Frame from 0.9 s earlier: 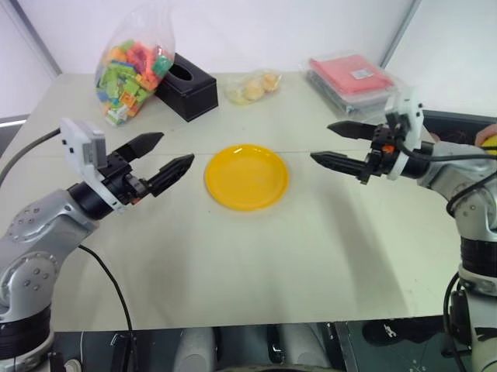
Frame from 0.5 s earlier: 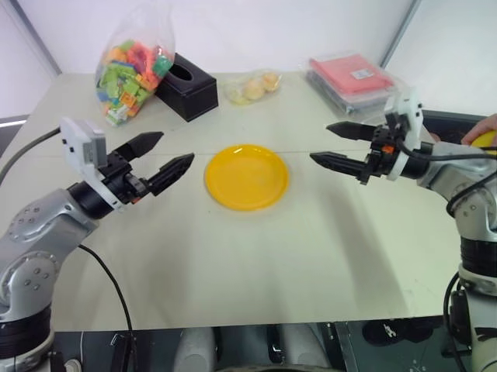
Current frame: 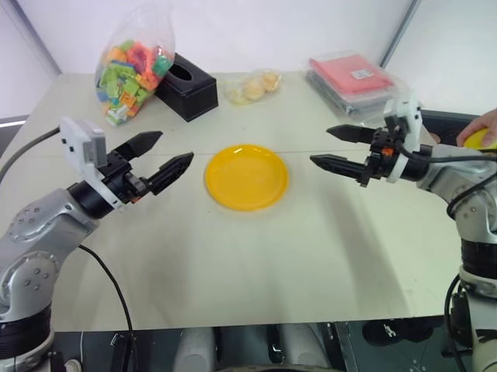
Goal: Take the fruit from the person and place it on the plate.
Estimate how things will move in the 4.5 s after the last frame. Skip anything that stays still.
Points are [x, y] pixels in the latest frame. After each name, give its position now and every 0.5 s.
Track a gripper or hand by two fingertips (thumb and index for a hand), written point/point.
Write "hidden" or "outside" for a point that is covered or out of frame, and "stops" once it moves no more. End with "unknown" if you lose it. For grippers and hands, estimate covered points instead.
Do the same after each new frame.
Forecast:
green-yellow mango: [483, 143] [475, 133] [405, 91] [335, 49] [306, 34] [304, 35] [303, 33] [297, 47] [275, 118] [256, 176]
left gripper: [162, 132]/[193, 153] [165, 131]/[196, 152] [168, 125]/[199, 146] [172, 118]/[202, 140] [173, 109]/[204, 132] [176, 111]/[207, 134] [175, 117]/[207, 138] [173, 121]/[205, 142] [164, 132]/[196, 152] [157, 142]/[189, 162]
right gripper: [326, 130]/[310, 157] [326, 130]/[310, 157] [327, 96]/[317, 113] [329, 62]/[323, 69] [318, 41]/[312, 41] [300, 40]/[290, 39] [290, 39]/[279, 37] [285, 54]/[276, 55] [265, 122]/[258, 127] [248, 175]/[243, 184]
human hand on the left: [483, 145]/[459, 145] [471, 129]/[450, 133] [397, 80]/[380, 82] [323, 31]/[310, 31] [293, 14]/[281, 11] [291, 15]/[279, 12] [298, 12]/[290, 12] [331, 12]/[339, 19] outside outside
human hand on the right: outside outside outside outside [488, 273]/[492, 281] outside outside outside outside [479, 314]/[471, 324]

